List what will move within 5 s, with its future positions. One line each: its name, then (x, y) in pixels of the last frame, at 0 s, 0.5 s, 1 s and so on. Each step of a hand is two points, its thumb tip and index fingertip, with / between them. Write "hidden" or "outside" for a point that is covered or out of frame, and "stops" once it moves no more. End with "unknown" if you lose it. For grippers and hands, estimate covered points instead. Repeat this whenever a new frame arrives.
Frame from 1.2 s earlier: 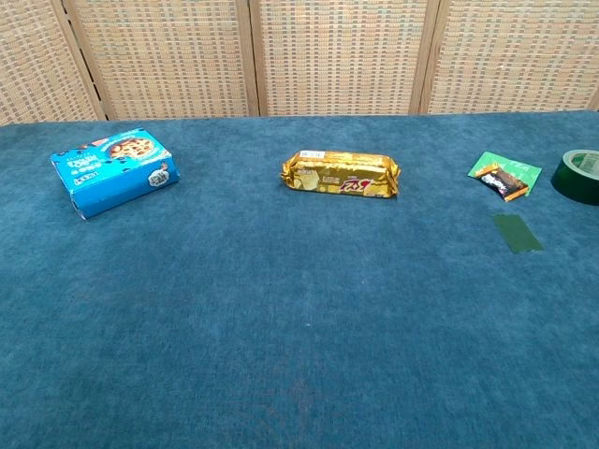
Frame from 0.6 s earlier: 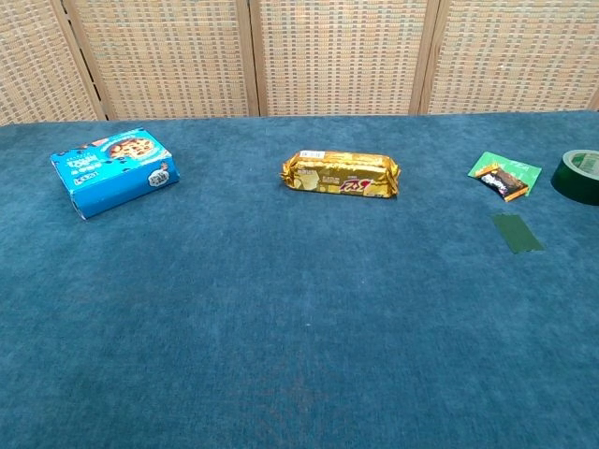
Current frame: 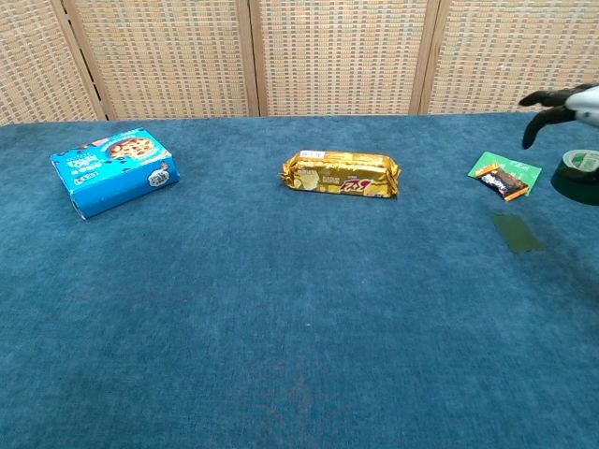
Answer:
dark green tape strip: (518, 233) (518, 233) (518, 233) (518, 232) (518, 232) (518, 232) (518, 232) (518, 232) (518, 233) (530, 233) (548, 232)
five-fingered robot hand: (563, 172)/(526, 146) (532, 191)/(507, 178) (517, 217)/(497, 211) (517, 220)/(501, 215) (522, 210)/(506, 203) (523, 205)/(507, 193) (517, 214)/(505, 202) (515, 224)/(515, 218) (516, 224)/(515, 218) (534, 219)/(531, 212) (560, 214)/(557, 207)

